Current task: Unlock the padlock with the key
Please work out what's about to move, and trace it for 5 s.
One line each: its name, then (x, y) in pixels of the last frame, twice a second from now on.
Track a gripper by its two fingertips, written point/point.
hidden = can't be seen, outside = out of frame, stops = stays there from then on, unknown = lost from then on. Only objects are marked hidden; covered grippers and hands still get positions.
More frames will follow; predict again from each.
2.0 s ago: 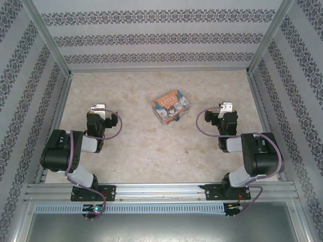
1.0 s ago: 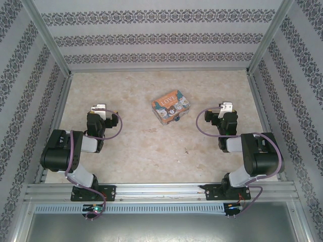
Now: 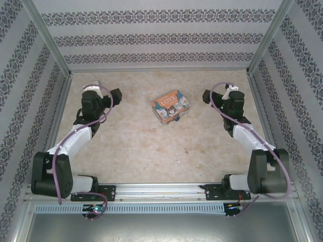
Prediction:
orange LOVE tin box: (171, 107) (171, 107) (171, 107) (170, 108) (164, 108) (160, 108) stops
small blue padlock: (177, 118) (177, 118) (177, 118) (172, 120) (161, 120) (155, 120) stops
robot's left gripper: (101, 95)/(117, 90) (142, 110)/(155, 105) (156, 112)/(167, 106) (156, 111)/(166, 105) (147, 105)/(158, 99) (141, 101)/(152, 95) (124, 98)/(137, 94) (121, 99)/(134, 94) stops
robot's right gripper: (207, 91)/(222, 97) (188, 93)/(199, 100) (177, 95)/(189, 101) (176, 100)/(187, 105) (167, 111)/(178, 114) (168, 111)/(180, 114) (179, 133)/(193, 133) (182, 154)/(191, 153) (184, 154)/(189, 153) (185, 153)/(188, 152) (187, 153)/(188, 152)

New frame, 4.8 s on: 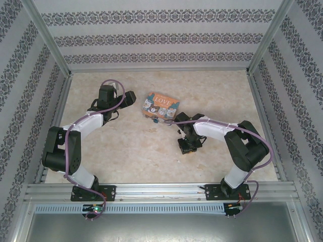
small silver key: hidden hidden hidden hidden (168, 96) (165, 98) (164, 97) (164, 91) (165, 86) (163, 85) (162, 85)
robot's left gripper: (119, 101)/(133, 96) (119, 99)/(132, 95) (125, 87)/(135, 85) (147, 83)/(152, 81) (161, 89)/(164, 89) (165, 94)/(167, 94) (165, 93)/(166, 93) (164, 90)/(164, 90) (165, 83)/(165, 83) stops
robot's right gripper: (186, 153)/(188, 152) (187, 151)/(187, 151) (181, 127)/(181, 127) (173, 102)/(173, 102) (169, 99)/(169, 99) (165, 100)/(165, 100) (164, 100)/(164, 100) (171, 94)/(175, 91) (166, 87)/(168, 86) (163, 88)/(164, 87) (163, 88)/(163, 87)

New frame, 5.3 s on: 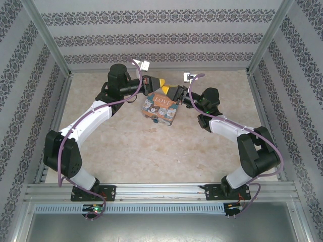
small silver key: (162, 85) (161, 85) (162, 84) (165, 84) (168, 95) (167, 100) (166, 106) stops
robot's left gripper: (164, 81)/(164, 81) (164, 80)/(164, 80) (165, 80)/(165, 80) (162, 78)/(163, 78) (140, 84)/(146, 86) (140, 115)/(149, 116) (144, 121)/(152, 121) (148, 120)/(154, 119) (150, 119)/(156, 119) (151, 118)/(157, 119) (154, 119)/(159, 120)
robot's right gripper: (163, 88)/(163, 87) (162, 88)/(162, 87) (162, 87)/(162, 87) (166, 87)/(166, 87) (168, 99)/(168, 99) (167, 110)/(167, 110) stops

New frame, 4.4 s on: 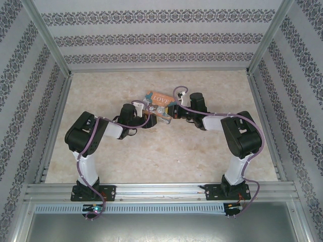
orange LOVE tin box: (159, 107) (159, 107) (159, 106) (160, 106) (162, 105) (164, 105) (167, 104) stops
small silver key: (166, 108) (166, 108) (166, 108) (166, 108) (167, 106) (169, 103) (173, 119) hidden hidden (167, 116) (167, 116)
robot's left gripper: (151, 118)/(157, 119) (153, 119)/(159, 119) (154, 119)/(160, 120) (155, 118)/(159, 118) (156, 117)/(159, 117) (159, 118)/(161, 118) (161, 116)/(164, 115) stops
robot's right gripper: (166, 110)/(166, 110) (166, 110)/(166, 110) (166, 110)/(166, 110) (166, 110)/(166, 110) (166, 110)/(166, 110) (170, 106)/(170, 106) (170, 125)/(170, 125) (170, 128)/(170, 128) (169, 124)/(169, 124) (168, 122)/(168, 122) (167, 121)/(167, 121)

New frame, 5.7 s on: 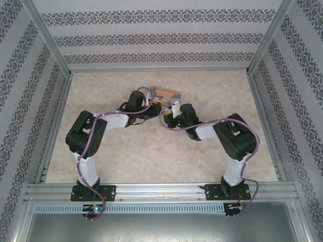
small silver key: (164, 112) (163, 114) (162, 116) (161, 118) (160, 117) (159, 116) stops
robot's left gripper: (160, 112)/(163, 111) (159, 113)/(161, 112) (159, 115)/(163, 113) (146, 113)/(152, 110) (144, 112)/(149, 108) (148, 116)/(152, 112) (152, 114)/(155, 111) (153, 115)/(156, 112) (156, 113)/(158, 110) stops

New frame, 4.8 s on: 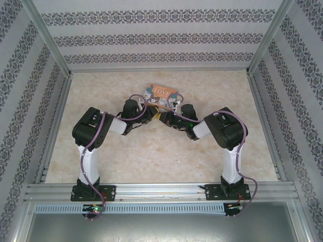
orange LOVE tin box: (160, 98) (160, 100) (159, 103) (158, 105) (158, 106) (158, 106) (158, 107) (158, 107) (158, 107) stops
small blue padlock: (157, 112) (156, 114) (155, 117) (154, 119) hidden hidden hidden hidden hidden hidden (153, 118)
small silver key: (157, 114) (158, 117) (159, 121) (160, 124) hidden hidden hidden hidden hidden hidden (156, 119)
robot's left gripper: (157, 112)/(158, 111) (157, 112)/(157, 111) (154, 117)/(155, 116) stops
robot's right gripper: (158, 117)/(158, 117) (163, 115)/(166, 116) (163, 118)/(168, 114) (162, 125)/(166, 118) (157, 128)/(159, 120) (158, 127)/(159, 122) (157, 123)/(158, 120) (156, 124)/(157, 122) (156, 123)/(156, 123) stops

